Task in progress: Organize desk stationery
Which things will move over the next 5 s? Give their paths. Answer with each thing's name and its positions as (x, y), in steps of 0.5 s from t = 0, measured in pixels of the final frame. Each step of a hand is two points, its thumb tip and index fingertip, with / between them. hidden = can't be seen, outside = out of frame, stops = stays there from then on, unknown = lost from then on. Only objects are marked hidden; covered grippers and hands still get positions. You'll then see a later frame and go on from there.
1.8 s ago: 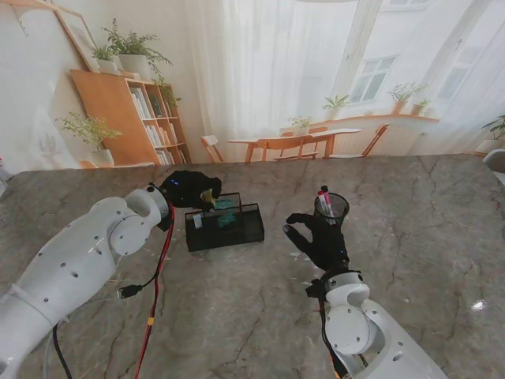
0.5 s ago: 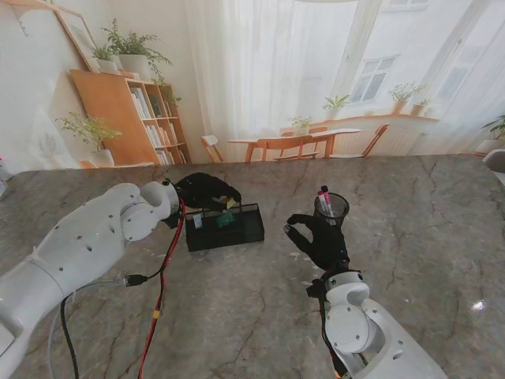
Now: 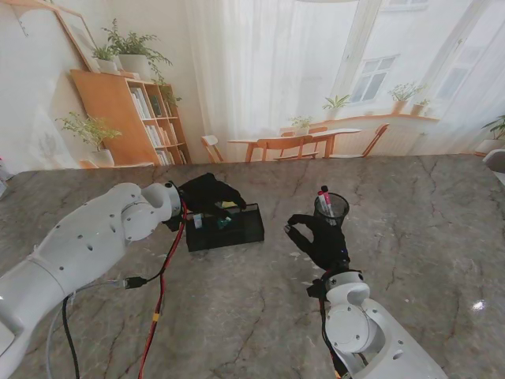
yellow binder clip: (229, 203) (229, 205) (230, 205) (230, 206) (230, 207) (230, 207) (230, 207) (230, 207) (230, 206) (229, 211) (209, 226)
black mesh desk organizer: (224, 224) (224, 224) (224, 224) (224, 224) (224, 224) (224, 224) (224, 224) (224, 224) (223, 224) (222, 228) (201, 245)
left hand: (228, 218)/(244, 208) (230, 211)/(249, 202) (231, 214)/(252, 203) (228, 222)/(240, 196) (225, 231)/(229, 189) (222, 225)/(218, 185) (219, 214)/(208, 182) (224, 217)/(220, 187) (222, 218)/(219, 193) (219, 223)/(217, 205) (198, 242)/(198, 216)

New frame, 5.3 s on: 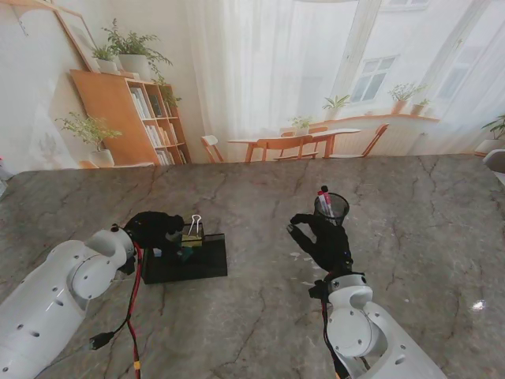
yellow binder clip: (193, 236) (168, 245) (159, 248) (157, 249) (158, 251) (158, 251) hidden (158, 251) stops
black mesh desk organizer: (185, 256) (163, 265) (152, 269) stops
left hand: (181, 253)/(181, 227) (157, 263)/(156, 236) (147, 266)/(148, 239) (145, 268)/(148, 238) (146, 269)/(154, 234) (151, 258)/(160, 219) (193, 256)/(198, 214) (226, 261)/(224, 226) (217, 264)/(217, 232) (210, 263)/(209, 231) (214, 264)/(213, 234)
right hand: (288, 227)/(292, 222) (288, 228)/(291, 223) (289, 230)/(293, 223) (287, 230)/(291, 224) (288, 230)/(292, 224) (289, 229)/(293, 223) (284, 233)/(290, 219) (283, 244)/(289, 218) (295, 253)/(295, 220) (304, 226)/(299, 187) (313, 211)/(317, 177)

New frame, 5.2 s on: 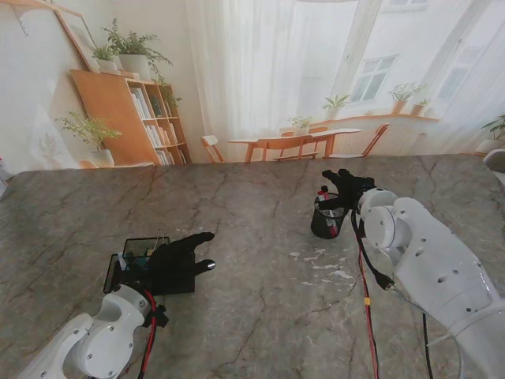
black mesh pen cup with markers: (329, 216) (326, 219) (323, 221) (309, 230) (286, 245) (271, 257) (267, 264) stops
left hand: (215, 265)/(214, 235) (216, 265)/(215, 238) (215, 265)/(215, 237) (214, 265)/(214, 237) (213, 264)/(213, 237) (212, 263)/(213, 237) (211, 262)/(212, 236) (211, 261)/(212, 236) (210, 262)/(212, 236) (214, 264)/(215, 238) (225, 264)/(228, 234)
right hand: (316, 205)/(323, 174) (307, 219)/(310, 191) (306, 226)/(310, 196) (292, 234)/(295, 205) (271, 252)/(271, 220) (256, 269)/(251, 233) (252, 280)/(243, 243) (251, 281)/(241, 243) (252, 264)/(244, 228) (262, 229)/(267, 192) (290, 238)/(303, 207)

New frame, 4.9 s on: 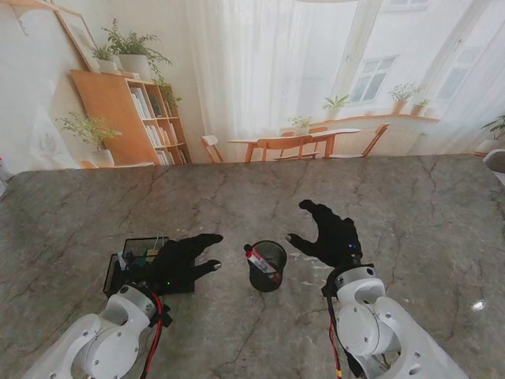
black mesh pen cup with markers: (267, 266) (267, 266) (267, 266) (267, 266) (267, 264) (262, 265) (241, 265) (219, 265) (212, 262) stops
left hand: (220, 265)/(223, 238) (245, 258)/(252, 222) (268, 261)/(283, 224) (277, 283)/(296, 246) (272, 283)/(294, 257) (264, 285)/(283, 261) (240, 285)/(262, 262) (215, 286)/(240, 262) (208, 284)/(234, 260) (215, 280)/(239, 254) (220, 280)/(245, 251)
right hand: (287, 238)/(300, 205) (302, 239)/(315, 212) (308, 240)/(321, 214) stops

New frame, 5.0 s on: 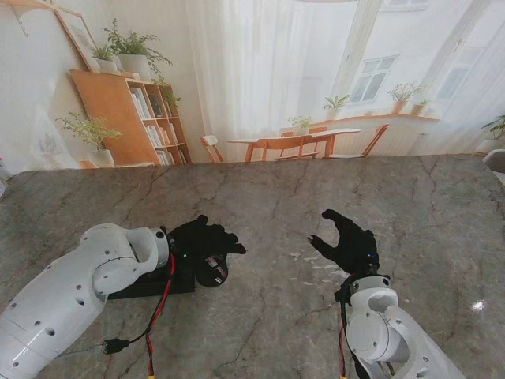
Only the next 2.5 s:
left hand: (220, 280)/(245, 251) (228, 251)/(243, 212) (218, 247)/(220, 200) (198, 262)/(192, 220) (195, 280)/(189, 257) (189, 280)/(184, 257)
right hand: (309, 237)/(323, 214) (306, 237)/(318, 214) (301, 237)/(312, 213) (298, 243)/(308, 219) (300, 263)/(308, 242) (302, 266)/(310, 247)

